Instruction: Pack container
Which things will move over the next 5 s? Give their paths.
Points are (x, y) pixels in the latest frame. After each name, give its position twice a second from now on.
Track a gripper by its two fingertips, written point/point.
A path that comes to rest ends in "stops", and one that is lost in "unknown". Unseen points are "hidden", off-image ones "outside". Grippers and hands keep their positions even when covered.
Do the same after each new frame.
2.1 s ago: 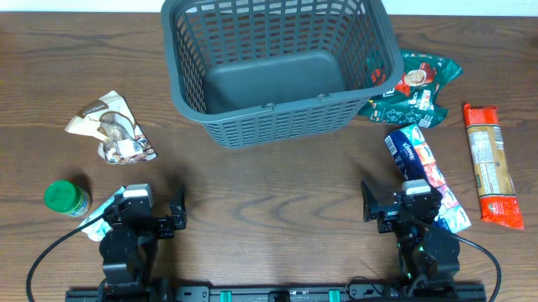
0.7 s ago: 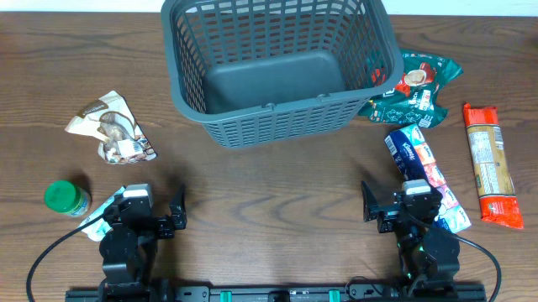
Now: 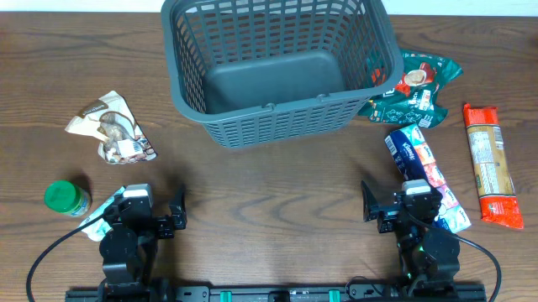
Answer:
left gripper: (182, 186)/(108, 190) (185, 181)/(109, 186) (179, 156)/(97, 160) (173, 130)/(92, 133) (180, 134)/(124, 135) (187, 137)/(155, 137) (199, 142)/(186, 140) (227, 148)/(213, 144) (228, 135)/(215, 130) (204, 132)/(190, 129) (176, 132)/(160, 131)
right gripper: (364, 182)/(439, 186) (365, 179)/(440, 185) (390, 159)/(471, 166) (410, 136)/(490, 143) (386, 126)/(440, 128) (362, 116)/(391, 113) (341, 113)/(353, 107) (332, 131)/(344, 124) (336, 130)/(348, 124) stops

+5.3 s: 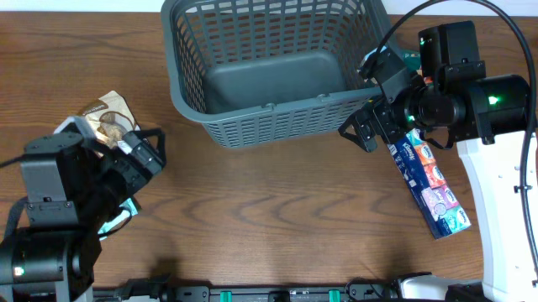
grey plastic basket: (282, 65) (283, 65) (284, 64) (284, 63) (285, 62) (286, 61) (286, 59) (286, 59) (291, 61) stops
left gripper: (161, 132)/(145, 133) (167, 117)/(151, 119) (173, 103)/(157, 105) (182, 101)/(164, 113) (194, 107)/(170, 135) (205, 113)/(176, 158) (207, 112)/(176, 161) (205, 110)/(175, 159) (206, 110)/(175, 159) (209, 112)/(182, 147) (213, 114)/(195, 128)
right gripper: (339, 130)/(350, 123) (338, 128)/(349, 121) (338, 125)/(349, 118) (338, 124)/(349, 118) (338, 125)/(349, 118) (338, 126)/(349, 118) (338, 126)/(349, 118) (332, 119)/(343, 112) (325, 118)/(334, 110) (333, 112)/(338, 102) (352, 96)/(350, 83)

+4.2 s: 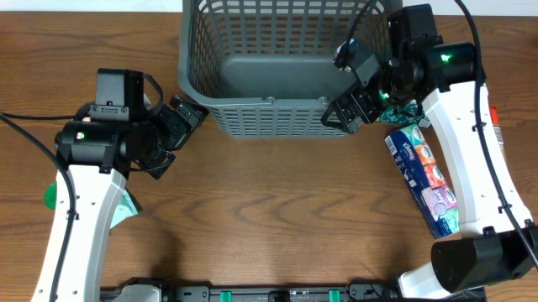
left gripper: (207, 111)/(175, 159) (211, 113)/(187, 140) (215, 115)/(200, 121) (199, 123)/(189, 115) (171, 135)/(162, 118) (164, 140)/(155, 120) (163, 144)/(155, 123) (164, 150)/(157, 129) (164, 154)/(158, 133) stops
right gripper: (322, 121)/(331, 112) (341, 105)/(343, 94) (359, 90)/(355, 76) (406, 95)/(405, 75) (473, 112)/(481, 87) (476, 108)/(478, 88) (456, 97)/(452, 83) (428, 82)/(428, 61) (418, 82)/(420, 58) (414, 92)/(418, 68) (412, 98)/(418, 76)

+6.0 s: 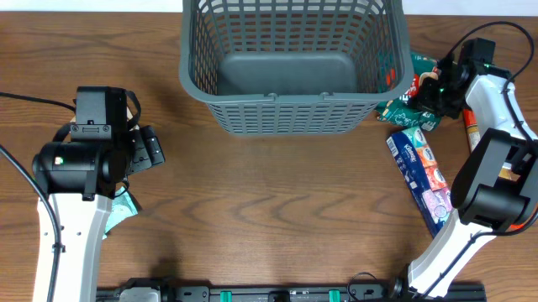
green Nescafe coffee bag: (414, 89) (433, 83) (460, 43) (472, 11) (419, 15) (366, 19) (340, 28) (334, 39) (333, 44) (331, 44) (326, 46)
right gripper: (414, 102)/(420, 86) (432, 92)/(437, 77) (468, 59)/(471, 43) (487, 33)/(488, 16) (432, 40)/(433, 23) (378, 48)/(378, 29) (351, 55)/(351, 36) (343, 61)/(343, 43) (341, 64)/(341, 45) (339, 64)/(339, 45) (335, 65)/(335, 47)

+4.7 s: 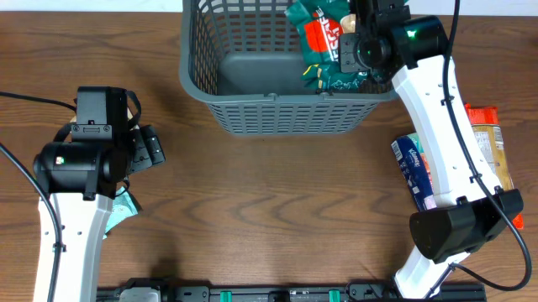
green Nescafe coffee bag: (330, 44) (324, 49) (319, 68) (317, 74) stops
right gripper: (339, 64)/(339, 45) (332, 67)/(331, 49) (327, 72)/(326, 42) (394, 81)/(398, 46) (471, 95)/(481, 60) (447, 144)/(456, 109) (431, 192)/(439, 158) (426, 192)/(430, 159) (418, 180)/(422, 149) (405, 179)/(420, 150) (403, 179)/(424, 150)

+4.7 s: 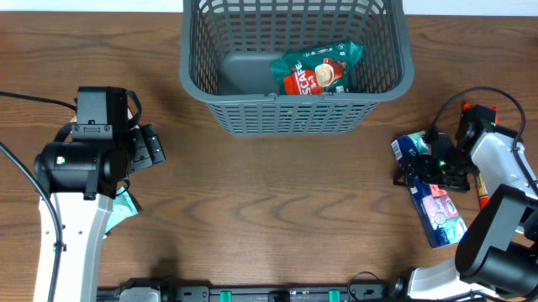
blue Kleenex tissue multipack: (430, 190) (429, 185) (429, 181) (456, 134) (472, 63) (428, 27) (358, 36) (315, 47) (309, 61) (296, 75) (282, 89)
right gripper: (398, 182)/(420, 153) (405, 178)/(427, 148) (412, 173)/(434, 144) (442, 130)/(463, 103) (461, 71)/(480, 46) (422, 45)/(439, 19) (354, 47)/(372, 22) (310, 56)/(327, 31) (320, 71)/(334, 45) (392, 75)/(406, 45) (463, 79)/(478, 44)

